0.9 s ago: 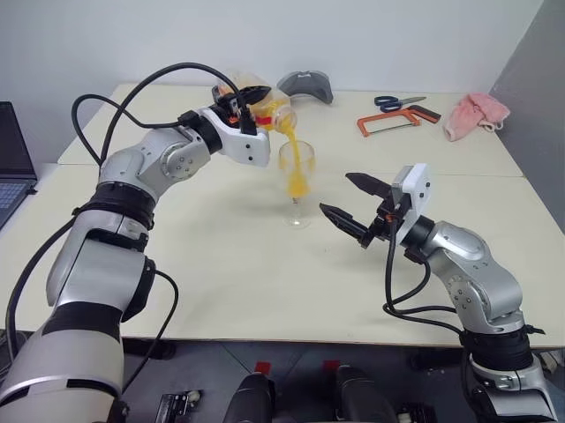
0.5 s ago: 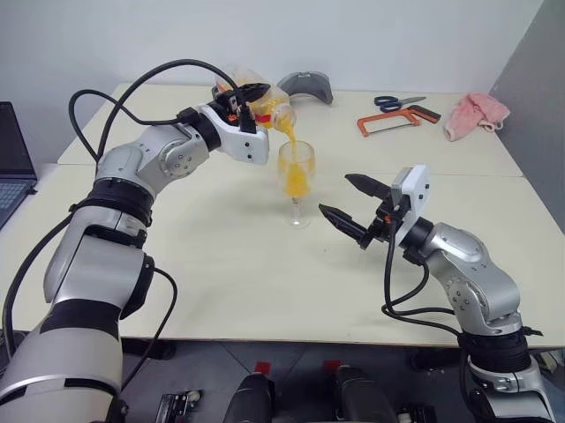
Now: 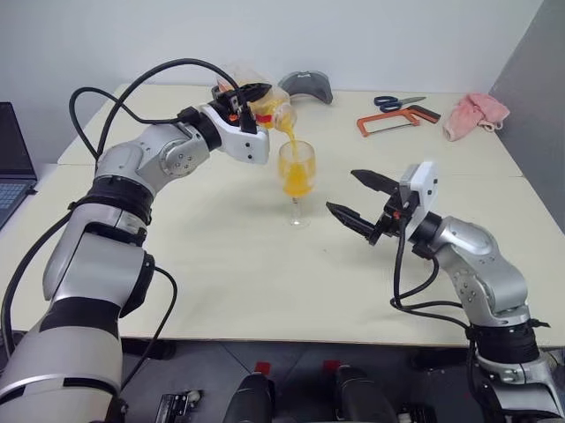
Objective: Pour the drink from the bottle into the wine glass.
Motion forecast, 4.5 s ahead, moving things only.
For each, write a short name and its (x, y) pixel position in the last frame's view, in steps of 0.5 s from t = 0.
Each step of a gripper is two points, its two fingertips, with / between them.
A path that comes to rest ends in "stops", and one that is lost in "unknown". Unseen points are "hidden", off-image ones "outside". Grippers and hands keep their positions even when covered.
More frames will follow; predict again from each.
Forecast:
clear plastic juice bottle: (252, 94) (254, 92) (254, 91) (255, 89) (255, 88) (237, 112) (208, 152) (177, 179) stops
left gripper: (272, 85)/(265, 115) (273, 82)/(266, 113) (273, 82)/(266, 113) (274, 80)/(267, 111) (275, 79)/(267, 110) (254, 103)/(240, 124) (221, 141)/(194, 148) (187, 168)/(154, 167) (189, 174)/(146, 169) (195, 192)/(156, 186)
right gripper: (350, 172)/(326, 203) (354, 164)/(332, 195) (353, 166)/(331, 197) (351, 171)/(329, 201) (349, 175)/(326, 206) (336, 182)/(314, 215) (316, 192)/(294, 227) (289, 200)/(268, 241) (287, 198)/(267, 239) (298, 211)/(280, 250)

